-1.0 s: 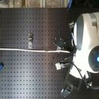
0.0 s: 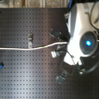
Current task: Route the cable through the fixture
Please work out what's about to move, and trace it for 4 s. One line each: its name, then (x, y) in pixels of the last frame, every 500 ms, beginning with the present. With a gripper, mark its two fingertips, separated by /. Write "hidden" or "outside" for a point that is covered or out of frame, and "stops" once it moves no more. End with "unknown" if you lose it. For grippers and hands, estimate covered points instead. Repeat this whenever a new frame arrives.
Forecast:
white cable: (49, 45) (49, 40) (49, 38) (49, 38) (49, 38) stops
robot's right gripper: (69, 44)/(70, 43) (60, 41)/(60, 40) (56, 40)/(56, 39) (56, 41)/(56, 41) (54, 42)/(55, 41) (55, 41)/(55, 40) (54, 41)/(55, 40) (55, 41)/(55, 40) (55, 40)/(56, 40)

